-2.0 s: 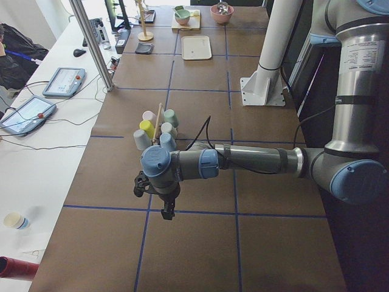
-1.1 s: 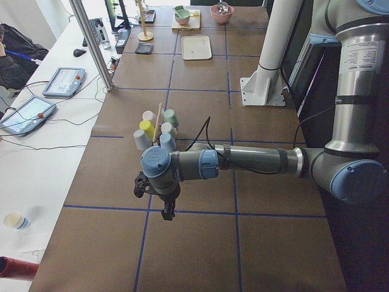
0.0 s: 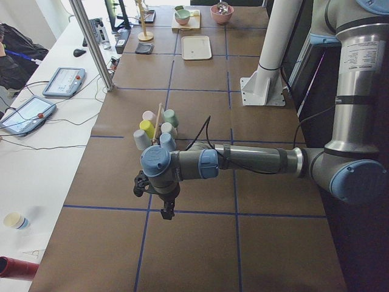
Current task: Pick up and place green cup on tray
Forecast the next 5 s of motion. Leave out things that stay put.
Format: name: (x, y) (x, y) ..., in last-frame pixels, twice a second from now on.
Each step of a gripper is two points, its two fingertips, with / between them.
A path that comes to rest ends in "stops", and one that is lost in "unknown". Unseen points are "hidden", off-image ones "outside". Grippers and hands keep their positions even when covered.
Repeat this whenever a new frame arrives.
cream rectangular tray: (196, 47) (196, 47) (196, 47) (196, 47) (196, 47) (196, 47) (196, 47) (195, 47) (194, 47) (193, 45) (189, 39)
robot's right gripper: (192, 4)/outside (190, 11)/(191, 6) (192, 24)/(193, 20) (195, 33)/(196, 28) (196, 38)/(197, 33) (196, 39)/(197, 35) (197, 39)/(197, 36) (197, 39)/(197, 37) (197, 38)/(197, 37) (197, 35)/(197, 34) (195, 26)/(195, 26)

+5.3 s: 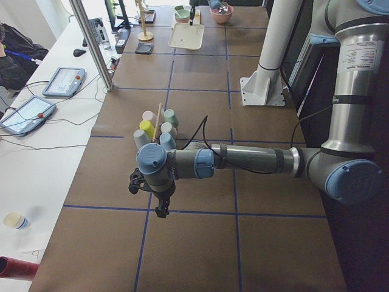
cream rectangular tray: (187, 36) (187, 53) (188, 71) (189, 86) (191, 91) stops
robot's left gripper: (167, 213)/(173, 191) (167, 213)/(173, 190) (166, 212)/(172, 190) (166, 212)/(172, 190) (166, 212)/(172, 190) (156, 194)/(165, 173) (159, 151)/(171, 135) (165, 123)/(181, 116) (165, 108)/(182, 108) (173, 95)/(189, 103) (177, 95)/(191, 106)
robot's right gripper: (192, 27)/(192, 26) (189, 42)/(189, 42) (193, 64)/(193, 64) (194, 71)/(194, 71) (195, 72)/(195, 71) (189, 66)/(191, 62) (185, 49)/(187, 44) (185, 37)/(186, 31) (185, 29)/(185, 22) (188, 23)/(188, 16) (191, 22)/(191, 16)

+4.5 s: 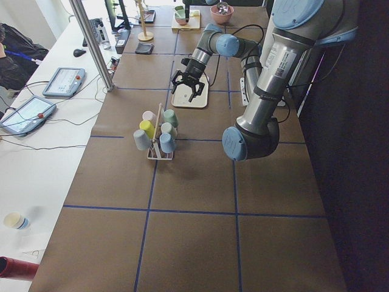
robot's left gripper: (173, 95)/(189, 103) (177, 95)/(191, 106) (176, 98)/(188, 108) (174, 102)/(185, 112) (173, 108)/(183, 117) (171, 110)/(181, 119) (168, 112)/(177, 121) (164, 115)/(173, 124) stops

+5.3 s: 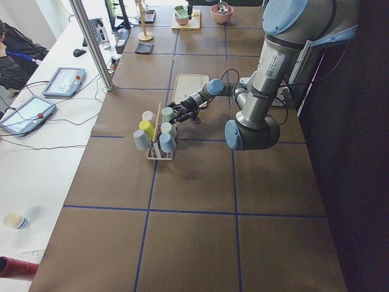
green cup: (168, 116) (168, 114) (168, 111) (168, 108) (166, 104) (165, 92) (169, 86) (176, 84) (183, 83) (190, 82) (190, 81)
robot's left gripper: (163, 117)/(169, 123) (163, 115)/(169, 121) (163, 113)/(170, 120) (164, 109)/(170, 115) (163, 105)/(169, 112) (159, 94)/(166, 101) (162, 77)/(169, 87) (169, 81)/(177, 91) (176, 85)/(186, 92) (183, 82)/(191, 85) (185, 78)/(193, 78)

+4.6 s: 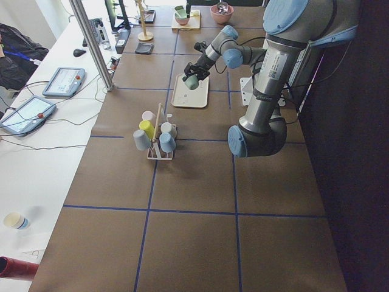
green cup: (191, 82) (190, 81) (188, 79) (187, 77) (186, 79) (184, 80) (183, 82) (183, 82) (183, 82) (183, 83) (184, 86)
robot's left gripper: (184, 81)/(192, 84) (185, 77)/(193, 76) (183, 74)/(190, 69) (182, 80)/(189, 75) (181, 83)/(188, 78) stops

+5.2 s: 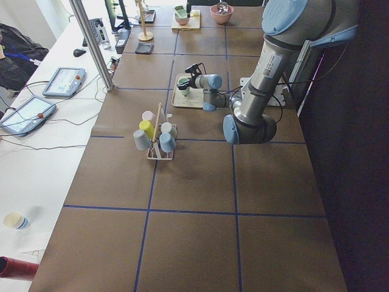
robot's left gripper: (178, 86)/(188, 80) (178, 83)/(188, 77) (178, 74)/(188, 68) (171, 66)/(182, 60) (160, 71)/(171, 63) (146, 100)/(157, 87) (147, 150)/(156, 134) (167, 194)/(172, 175) (171, 211)/(175, 189) stops
robot's right gripper: (189, 18)/(190, 13) (190, 18)/(191, 13) (190, 18)/(191, 13) (190, 18)/(191, 13) (189, 18)/(190, 12) (188, 17)/(189, 11) (188, 16)/(189, 10) (187, 15)/(189, 9) (187, 11)/(188, 6) (188, 4)/(189, 0) (190, 1)/outside

